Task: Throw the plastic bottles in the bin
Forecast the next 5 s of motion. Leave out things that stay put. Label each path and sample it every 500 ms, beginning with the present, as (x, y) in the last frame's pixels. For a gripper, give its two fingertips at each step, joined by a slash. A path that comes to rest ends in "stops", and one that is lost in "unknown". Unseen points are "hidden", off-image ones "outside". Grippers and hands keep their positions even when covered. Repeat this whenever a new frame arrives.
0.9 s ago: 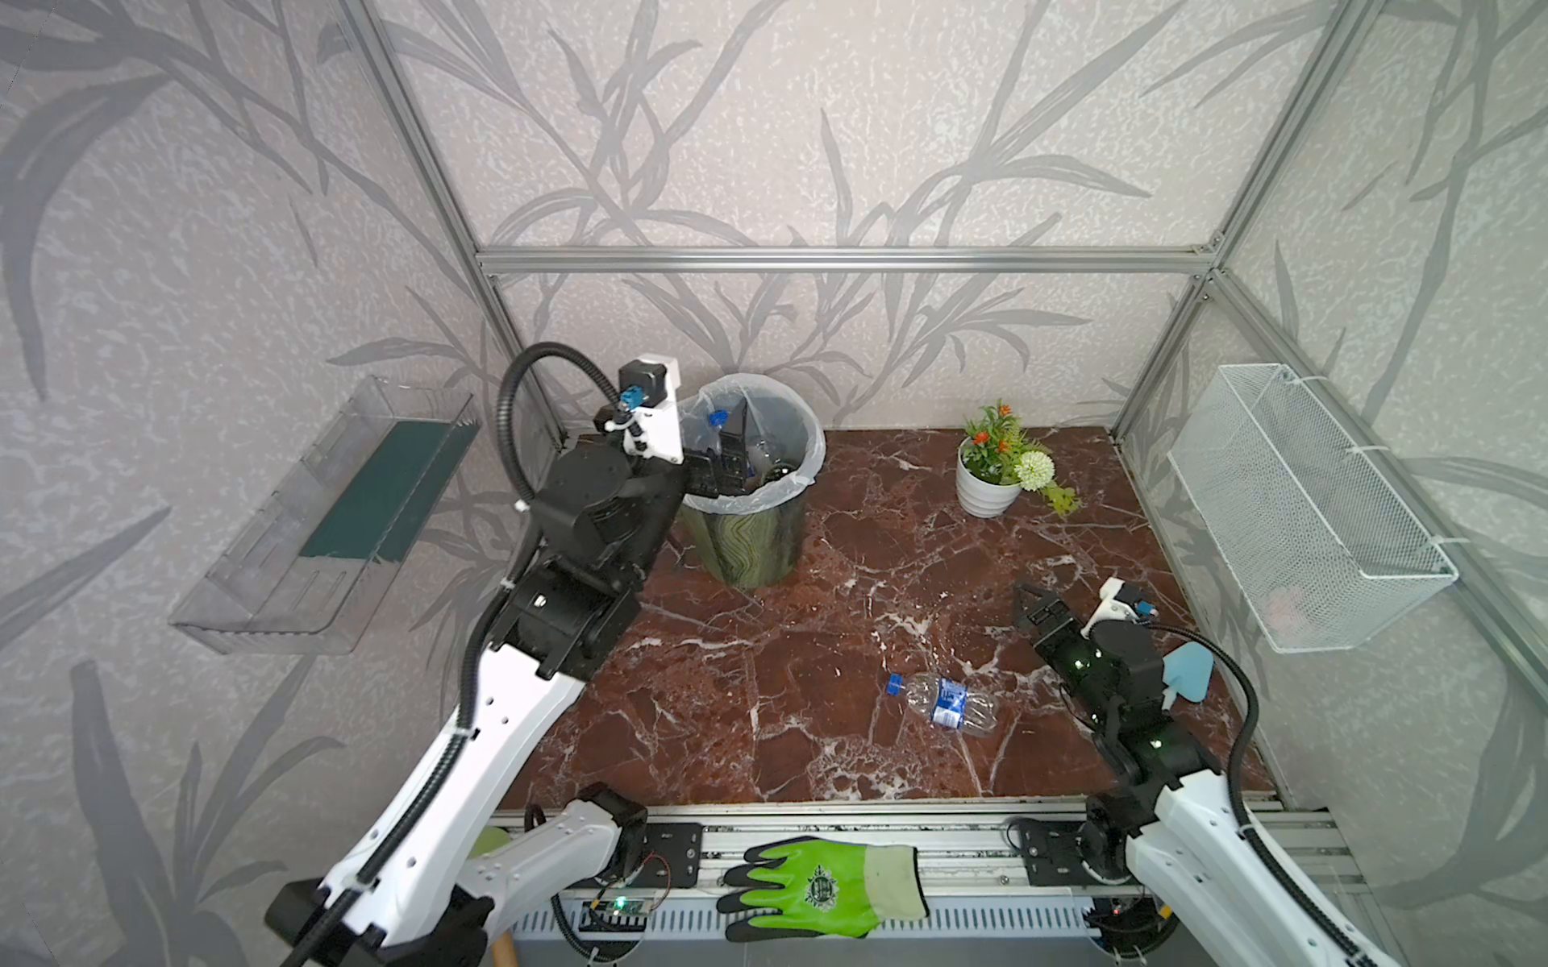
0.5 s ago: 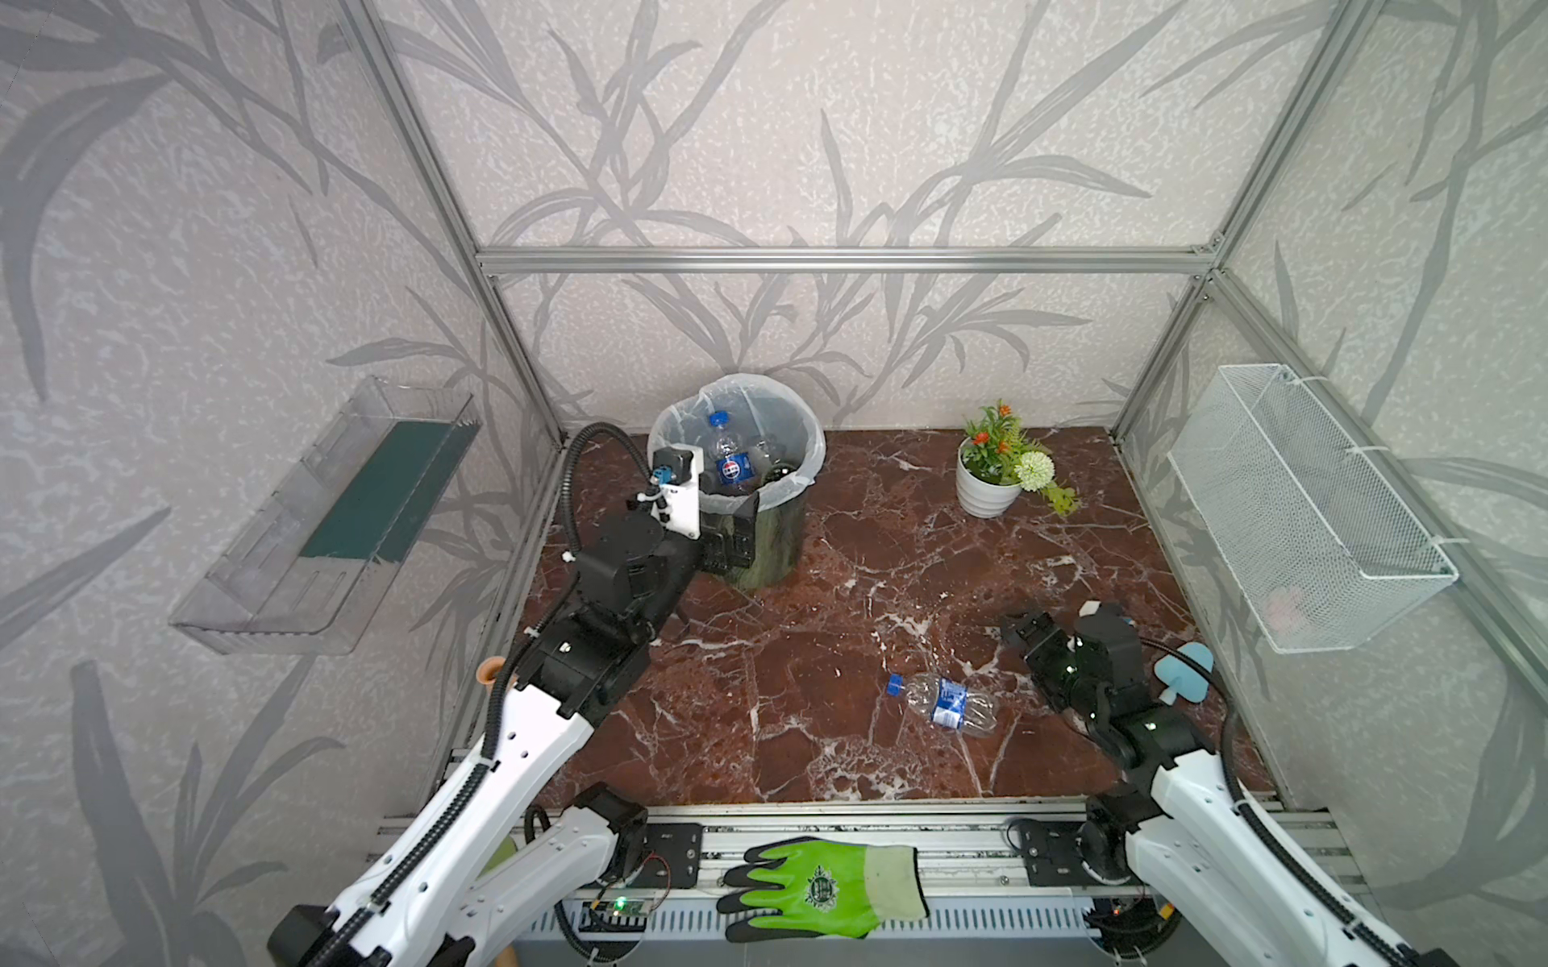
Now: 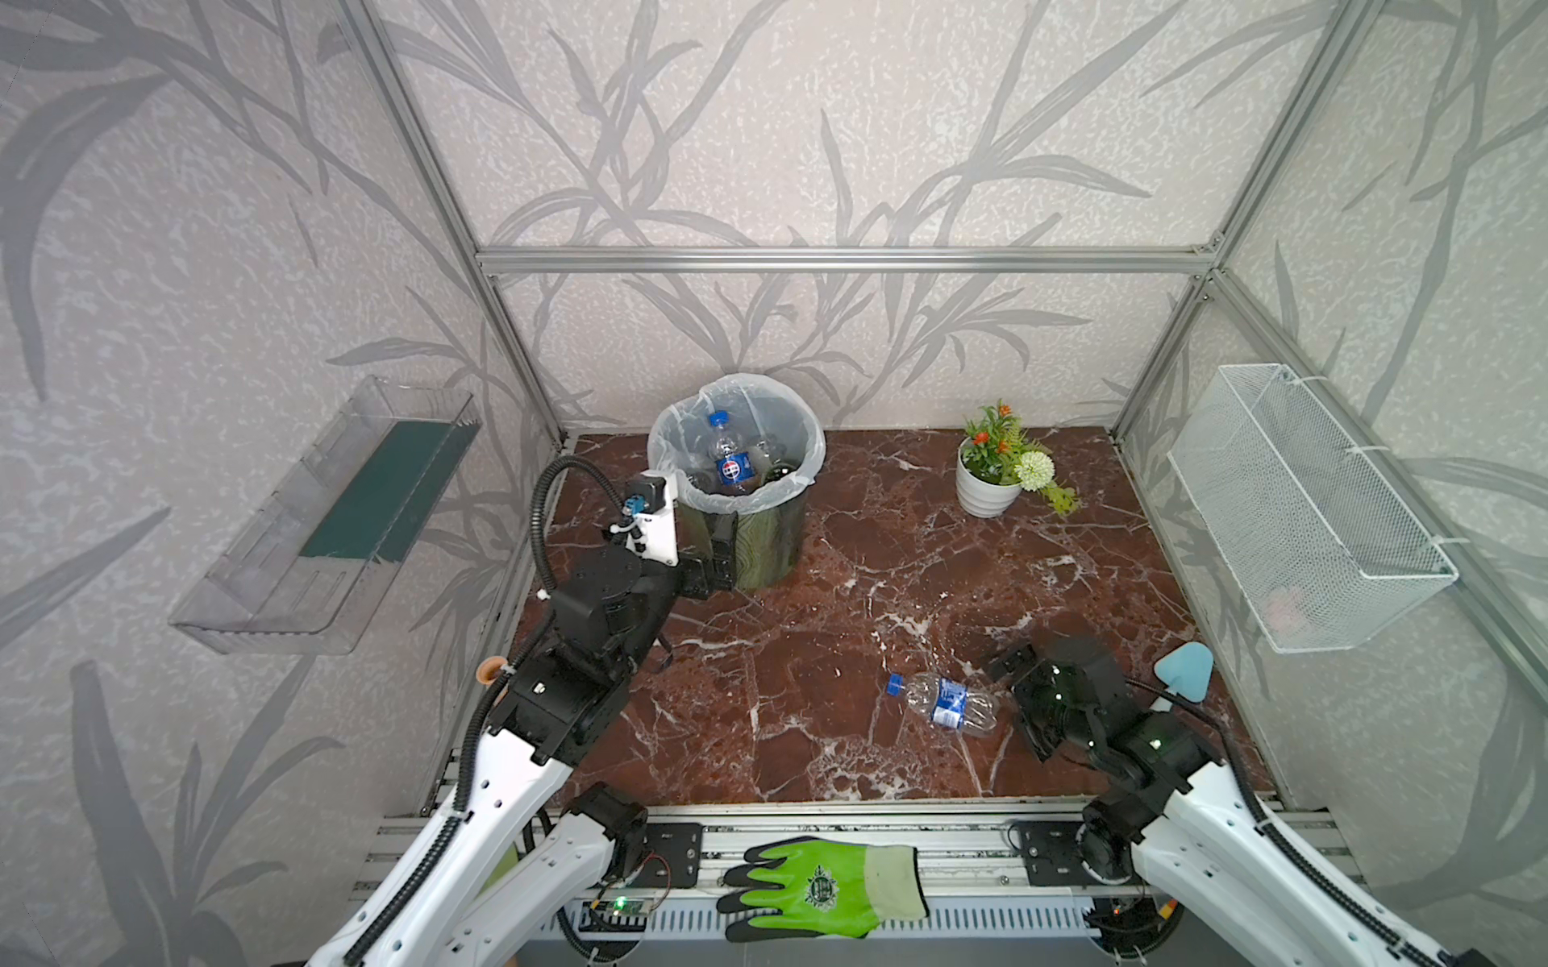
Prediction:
clear plastic bottle with blue cap: (946, 701) (934, 699) (926, 684) (920, 661) (913, 600) (929, 449) (817, 338) (729, 420) (694, 452) stops
left gripper: (728, 517)/(709, 542) (726, 521)/(707, 546) (722, 525)/(705, 553) (705, 549)/(684, 571) (682, 569)/(658, 587) (669, 577)/(642, 594) (668, 585)/(639, 597) (669, 587)/(640, 599) (672, 585)/(641, 598) (681, 593)/(645, 595) (686, 597)/(646, 593)
right gripper: (994, 684)/(992, 658) (970, 716)/(957, 670) (946, 705)/(926, 656) (930, 679)/(910, 638) (914, 613)/(911, 582) (921, 460)/(931, 432) (810, 363)/(805, 329) (840, 344)/(881, 317) (891, 453)/(932, 446) (965, 565)/(993, 570) (977, 588)/(1001, 589)

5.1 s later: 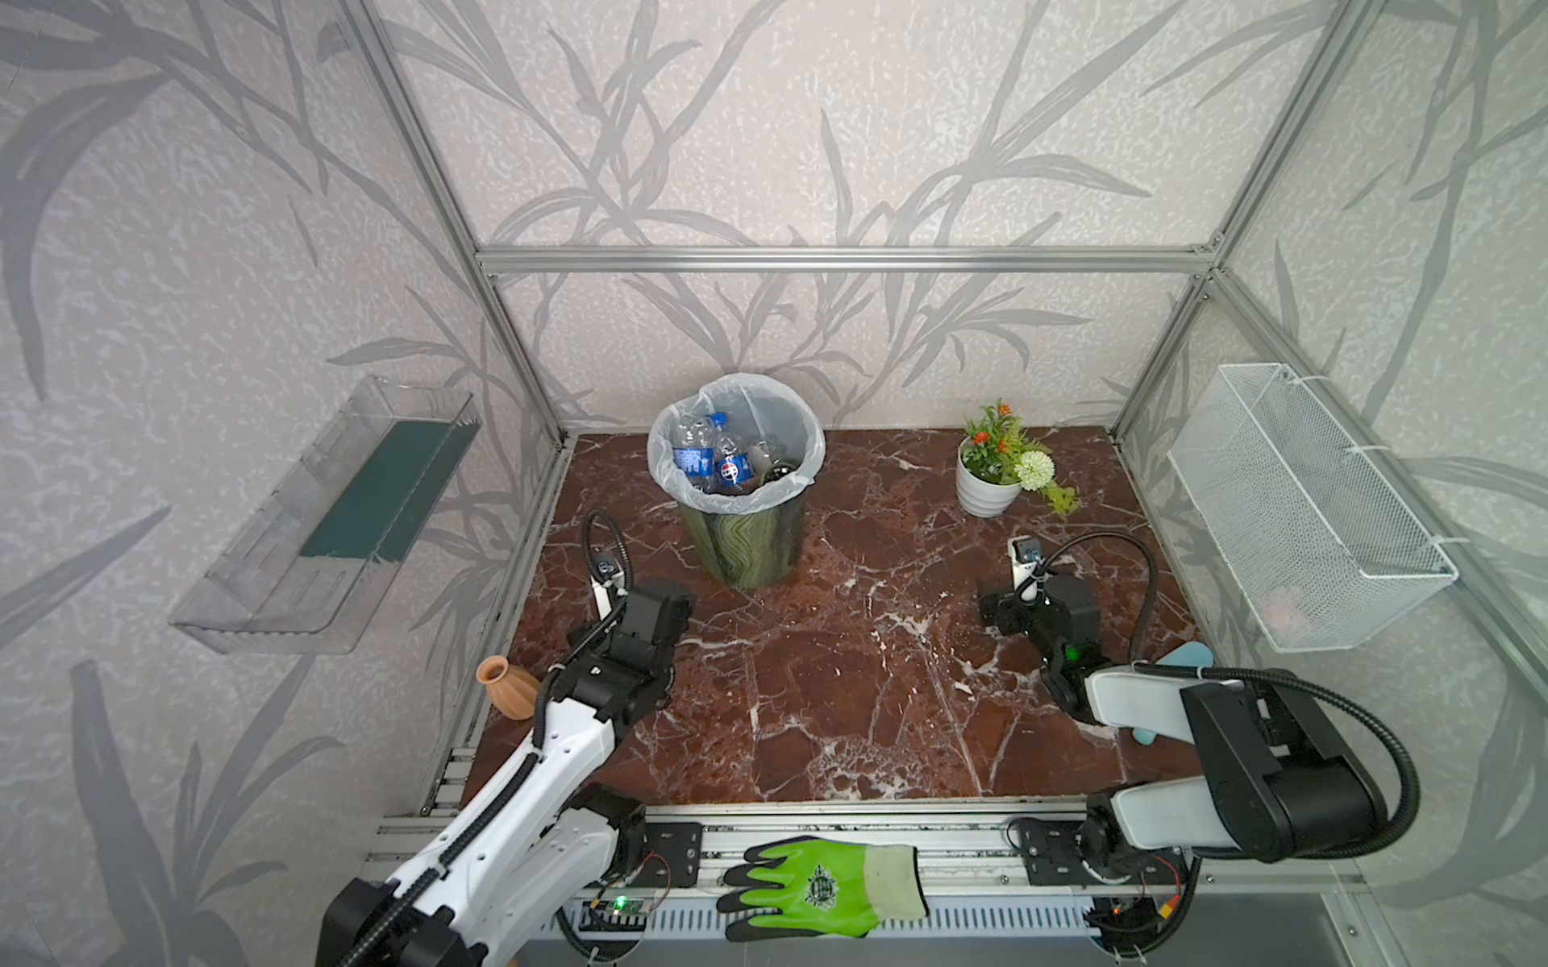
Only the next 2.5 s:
left gripper: (687, 597)/(646, 592) (662, 586)/(625, 588) (664, 577)/(625, 581) (668, 573)/(629, 573) (670, 558)/(634, 561) (670, 558)/(634, 561)

